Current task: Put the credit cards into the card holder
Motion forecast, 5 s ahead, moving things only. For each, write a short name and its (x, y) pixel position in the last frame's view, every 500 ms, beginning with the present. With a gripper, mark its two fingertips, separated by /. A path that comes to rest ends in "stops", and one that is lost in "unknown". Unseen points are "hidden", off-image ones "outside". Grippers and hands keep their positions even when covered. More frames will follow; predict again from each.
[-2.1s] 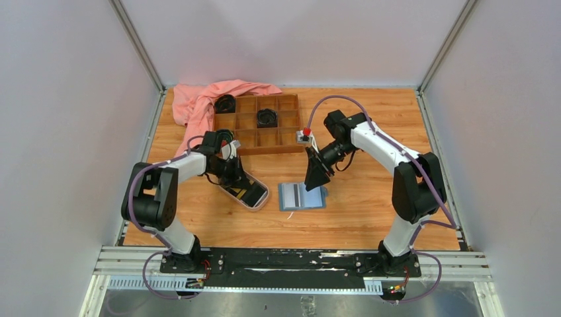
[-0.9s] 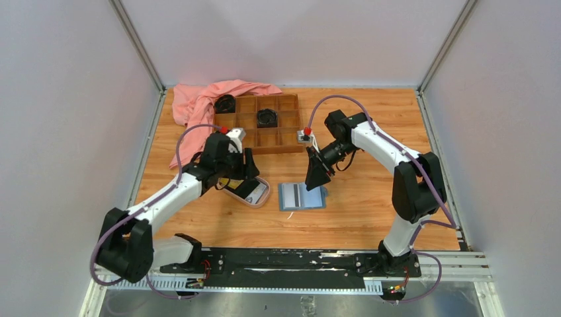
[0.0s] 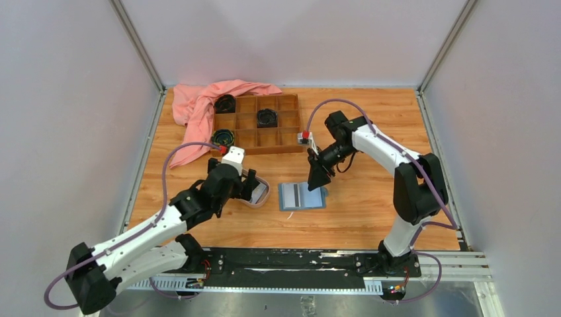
pink oval tray of cards: (245, 187) (245, 187) (245, 187) (245, 188) (245, 188) (245, 188) (245, 188) (249, 190) (253, 193) stops
robot's left gripper: (225, 175)/(251, 182) (230, 186)/(253, 195) (241, 181)/(261, 192) (243, 181)/(262, 189) (247, 180)/(261, 184) (251, 184)/(258, 186) (251, 187)/(259, 188) (255, 187)/(263, 188) (261, 192)/(266, 192) stops
robot's right gripper: (309, 189)/(308, 184) (313, 176)/(316, 168) stops

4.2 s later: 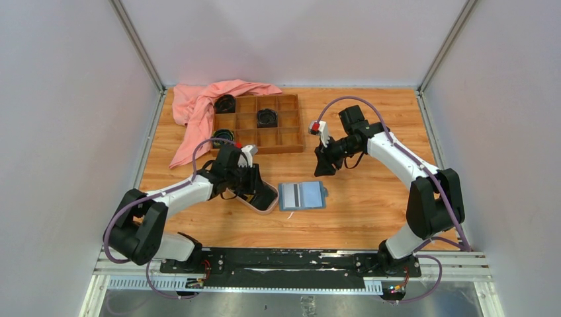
robot's left gripper: (262, 191)/(267, 191) (262, 190)/(268, 190) (262, 190)/(268, 190) (261, 190)/(267, 190) (261, 189)/(267, 189) (262, 188)/(268, 188) (260, 189)/(268, 190) (260, 192)/(266, 192) (264, 193)/(268, 193) (266, 195)/(271, 196) (270, 199)/(271, 199)

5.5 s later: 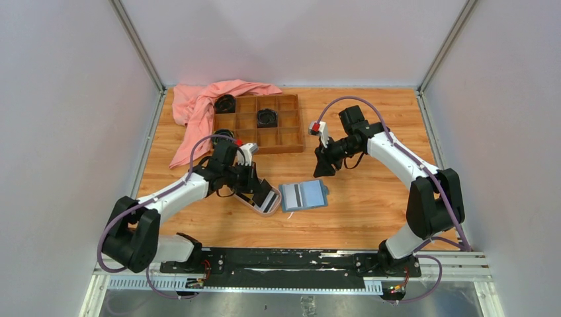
robot's left gripper: (264, 191)/(264, 191) (263, 192)/(263, 192) (263, 193)/(265, 194) (265, 198)/(271, 200) (269, 198)/(273, 199) (272, 203)/(272, 203) (269, 200)/(271, 201) (273, 199)/(275, 199) (275, 197)/(275, 197) (274, 204)/(274, 204) (269, 199)/(270, 199)
robot's right gripper: (314, 175)/(316, 168) (299, 187)/(297, 171) (277, 192)/(272, 175) stops

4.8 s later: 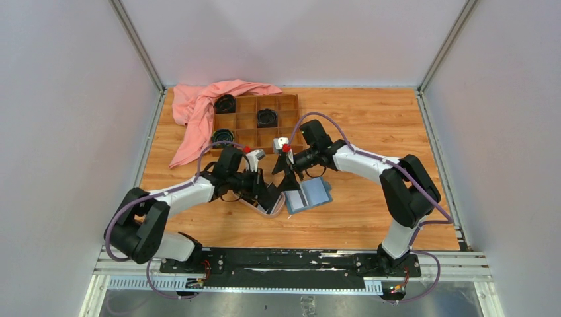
robot's left gripper: (272, 198)/(272, 198) (269, 199)/(271, 199) (262, 194)/(270, 196) (261, 194)/(273, 198) (267, 197)/(277, 199) (272, 200)/(280, 201) (277, 201)/(282, 201) (280, 206)/(285, 205) (281, 208)/(282, 208) (279, 203)/(280, 203) (274, 199)/(275, 199)
robot's right gripper: (276, 191)/(272, 175) (276, 193)/(272, 178) (276, 193)/(273, 178) (276, 193)/(273, 178) (276, 193)/(273, 178) (278, 191)/(274, 176) (279, 188)/(276, 172) (281, 185)/(278, 170) (285, 182)/(282, 167) (285, 182)/(282, 167) (283, 188)/(280, 175)

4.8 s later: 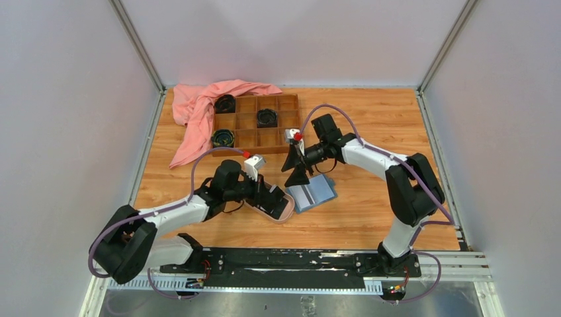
robot's left gripper: (275, 198)/(275, 199) (275, 198)/(275, 199) (274, 198)/(274, 199) (268, 190)/(276, 201) (262, 188)/(273, 198) (272, 192)/(277, 197) stops
robot's right gripper: (284, 185)/(281, 172) (279, 192)/(276, 180) (277, 199)/(274, 193) (277, 198)/(276, 197) (279, 201)/(279, 200) (278, 200)/(278, 199) (278, 201)/(277, 200) (278, 201)/(278, 200) (281, 204)/(276, 195) (280, 202)/(279, 200) (280, 202)/(279, 201)

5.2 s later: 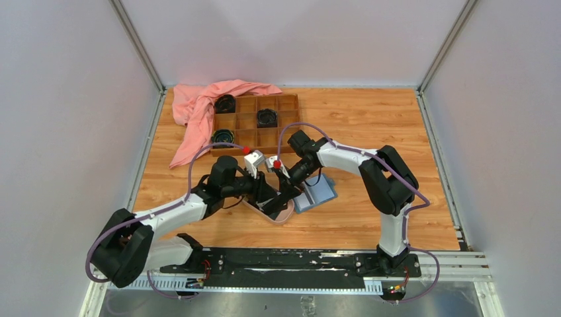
white card with black stripe: (268, 200) (268, 200) (268, 200) (268, 200) (268, 199) (271, 196) (269, 188) (272, 174) (278, 167) (283, 167) (310, 171)
robot's left gripper: (274, 192)/(277, 194) (277, 195)/(277, 195) (276, 195)/(277, 195) (278, 193)/(278, 193) (277, 191)/(277, 191) (271, 185)/(271, 185) (267, 176)/(267, 176) (264, 160)/(264, 160) (269, 154)/(269, 154) (271, 155)/(274, 153) (274, 179)/(282, 182)
robot's right gripper: (280, 202)/(279, 201) (280, 202)/(279, 201) (280, 203)/(279, 201) (279, 203)/(279, 201) (281, 205)/(277, 197) (282, 203)/(276, 190) (287, 177)/(283, 165) (291, 180)/(290, 174) (283, 168)/(283, 167) (283, 165)/(283, 165) (313, 170)/(313, 170)

